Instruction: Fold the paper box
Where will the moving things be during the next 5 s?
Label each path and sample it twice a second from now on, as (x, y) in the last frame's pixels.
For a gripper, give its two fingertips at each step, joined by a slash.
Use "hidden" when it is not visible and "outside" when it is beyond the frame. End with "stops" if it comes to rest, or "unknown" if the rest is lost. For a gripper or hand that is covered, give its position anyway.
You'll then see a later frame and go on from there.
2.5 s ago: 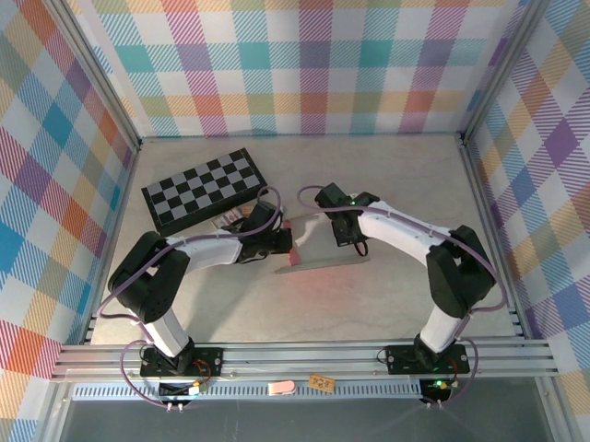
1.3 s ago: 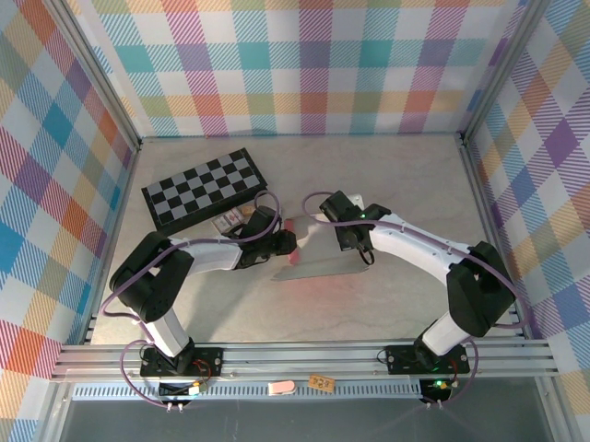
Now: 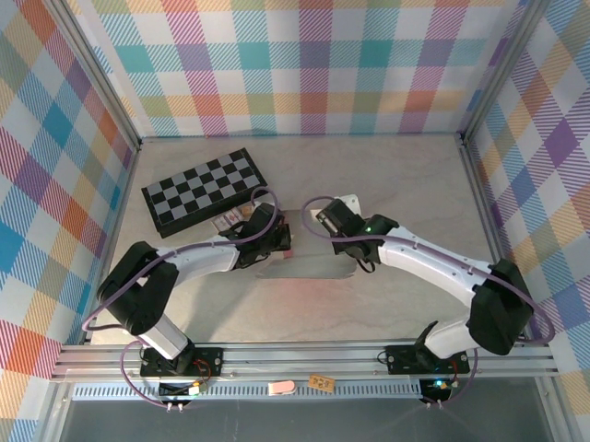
pink and white paper box: (313, 246) (310, 246) (308, 250) (307, 262) (306, 261) (304, 258) (304, 259) (302, 255) stops
robot's left gripper: (286, 236)/(286, 236) (280, 236)/(281, 236) (280, 240)/(281, 240) (277, 247)/(288, 246) (271, 249)/(281, 248) (269, 247)/(279, 246) (265, 246)/(275, 245) stops
robot's right gripper: (349, 232)/(350, 232) (342, 235)/(343, 235) stops

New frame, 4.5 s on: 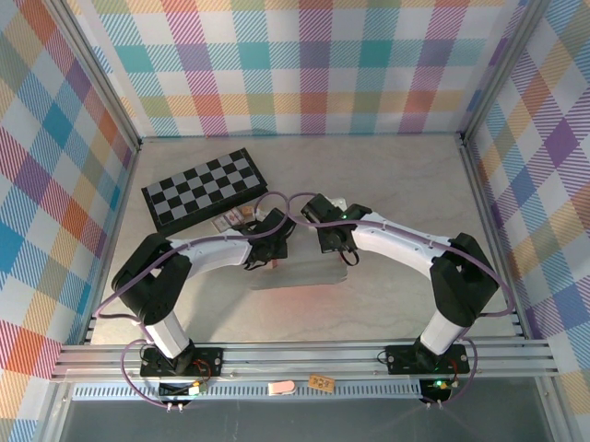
robot's left gripper: (270, 247)/(271, 247) (270, 248)/(271, 248) (269, 248)/(269, 248) (256, 243)/(277, 241) (259, 246)/(273, 244) (267, 235)/(276, 234) (267, 239)/(271, 239) (266, 240)/(267, 240) (265, 240)/(266, 240) (258, 240)/(273, 239) (264, 249)/(272, 248)

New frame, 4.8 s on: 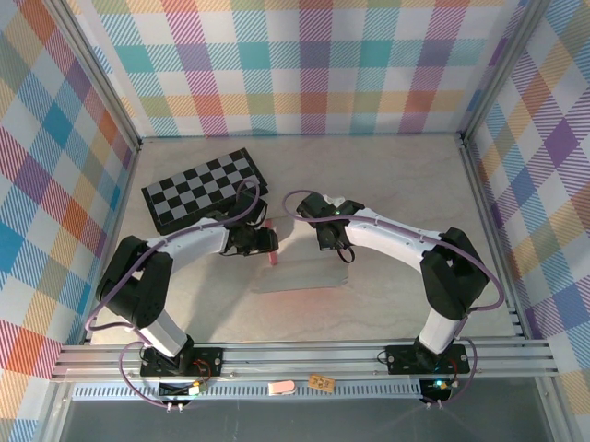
pink and white paper box: (303, 254) (301, 250) (299, 252) (301, 253) (300, 252) (302, 251) (324, 236) (345, 227) (348, 225) (342, 223) (339, 222)
robot's left gripper: (261, 248)/(273, 246) (270, 246)/(271, 246) (265, 247)/(266, 247) (258, 239)/(273, 237) (267, 239)/(268, 239) (256, 240)/(269, 238) (248, 213)/(265, 209) (235, 198)/(252, 192) (236, 202)/(252, 197) (259, 206)/(277, 202) (272, 208)/(289, 205)
robot's right gripper: (339, 236)/(340, 236) (339, 236)/(339, 236) (336, 236)/(337, 236) (338, 236)/(339, 236) (338, 236)/(338, 236) (340, 236)/(340, 236) (352, 237)/(353, 237) (378, 252)/(378, 252) (346, 261)/(347, 266) (351, 223)/(353, 244) (357, 168)/(376, 172)

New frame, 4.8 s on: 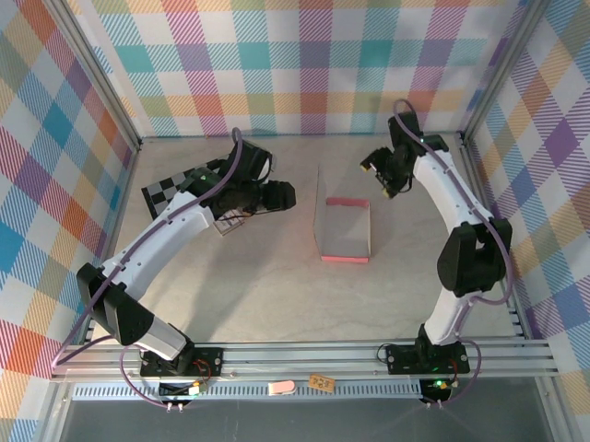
pink and white paper box: (341, 223) (337, 221) (333, 219) (329, 217) (323, 215) (316, 214) (312, 213) (312, 214) (311, 215) stops
robot's left gripper: (274, 203)/(291, 200) (262, 223)/(279, 220) (249, 228)/(265, 223) (248, 229)/(263, 224) (247, 229)/(262, 224) (251, 228)/(266, 223) (254, 226)/(268, 221) (253, 226)/(267, 221) (251, 227)/(265, 221) (244, 207)/(259, 201) (245, 212)/(260, 210)
robot's right gripper: (365, 171)/(381, 189) (353, 192)/(371, 187) (347, 211)/(360, 202) (351, 209)/(356, 206) (352, 223)/(353, 223) (342, 230)/(359, 233) (344, 217)/(354, 222) (344, 222)/(348, 223) (345, 220)/(345, 220) (342, 218)/(358, 219) (343, 200)/(359, 196)

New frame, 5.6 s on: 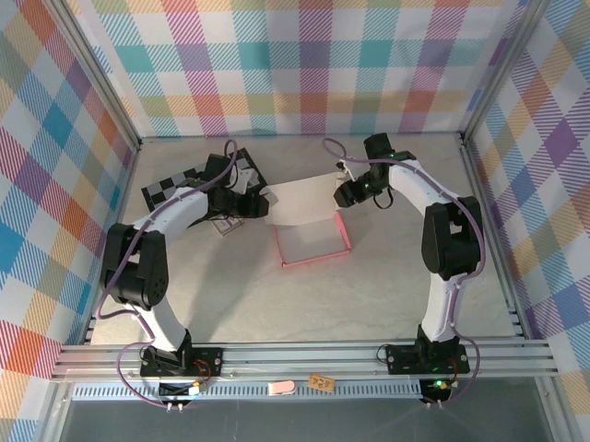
pink and white paper box: (308, 219) (309, 218) (310, 209) (309, 216) (306, 226) (302, 226) (296, 220) (290, 215) (297, 215) (303, 215) (309, 215)
robot's left gripper: (254, 211)/(267, 211) (266, 209)/(270, 209) (268, 207)/(268, 207) (270, 213)/(270, 214) (266, 220)/(266, 220) (264, 213)/(264, 213) (259, 207)/(260, 207) (259, 200)/(259, 200) (270, 186)/(270, 186) (275, 192)/(275, 192) (277, 206)/(277, 206)
robot's right gripper: (337, 201)/(348, 195) (339, 199)/(344, 196) (338, 204)/(346, 200) (339, 198)/(349, 192) (337, 202)/(345, 198) (335, 209)/(338, 207) (329, 202)/(329, 202) (323, 201)/(324, 201) (331, 197)/(331, 197) (336, 196)/(336, 196) (339, 201)/(339, 201)

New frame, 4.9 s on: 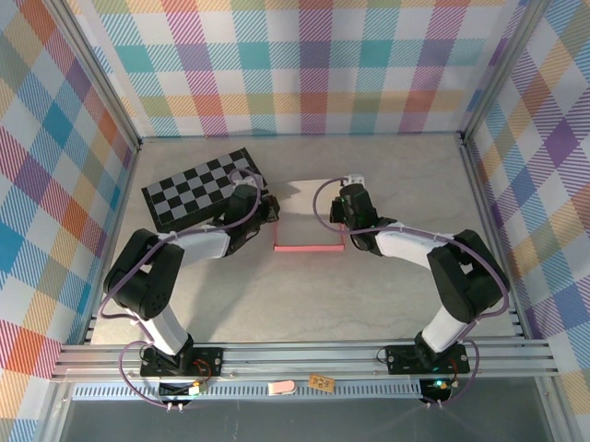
pink and white paper box: (308, 215) (312, 216) (317, 222) (322, 222) (326, 216) (334, 219) (340, 226) (342, 228) (345, 230) (340, 236) (336, 239)
robot's left gripper: (277, 203)/(277, 203) (276, 216)/(276, 216) (286, 220)/(286, 220) (290, 221)/(290, 221) (294, 220)/(294, 220) (298, 219)/(298, 219) (303, 222)/(303, 222) (304, 223)/(304, 223) (305, 223)/(305, 223) (294, 229)/(306, 231) (280, 255)/(296, 255)
robot's right gripper: (339, 200)/(339, 200) (337, 205)/(340, 205) (334, 212)/(352, 212) (334, 216)/(354, 218) (327, 220)/(348, 223) (340, 205)/(362, 215) (339, 192)/(350, 214) (341, 195)/(346, 212) (341, 206)/(342, 212) (342, 218)/(343, 218) (342, 228)/(342, 228)

